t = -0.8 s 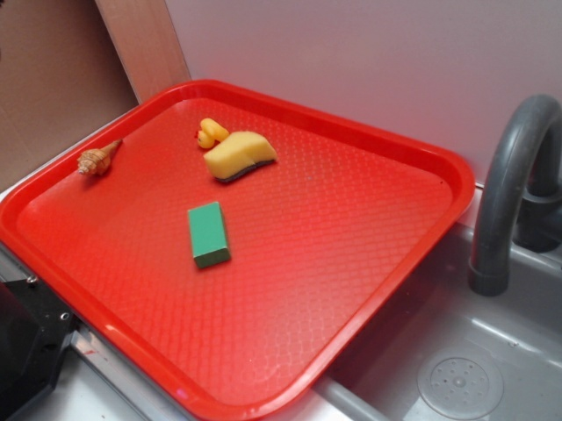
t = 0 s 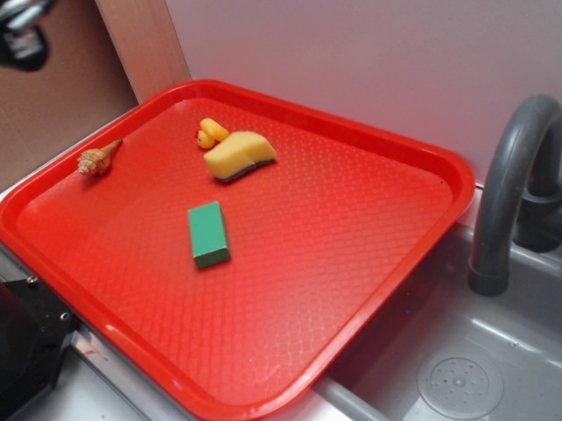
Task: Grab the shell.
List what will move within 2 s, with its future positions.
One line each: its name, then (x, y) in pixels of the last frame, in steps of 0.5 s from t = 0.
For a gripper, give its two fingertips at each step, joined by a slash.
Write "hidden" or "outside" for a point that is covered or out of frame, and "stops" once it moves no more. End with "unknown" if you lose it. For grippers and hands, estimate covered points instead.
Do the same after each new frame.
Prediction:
robot's right gripper: outside/(31, 63) (14, 63)/(81, 49) (60, 142)/(120, 129) (64, 161)/(121, 152) (71, 171)/(113, 166)

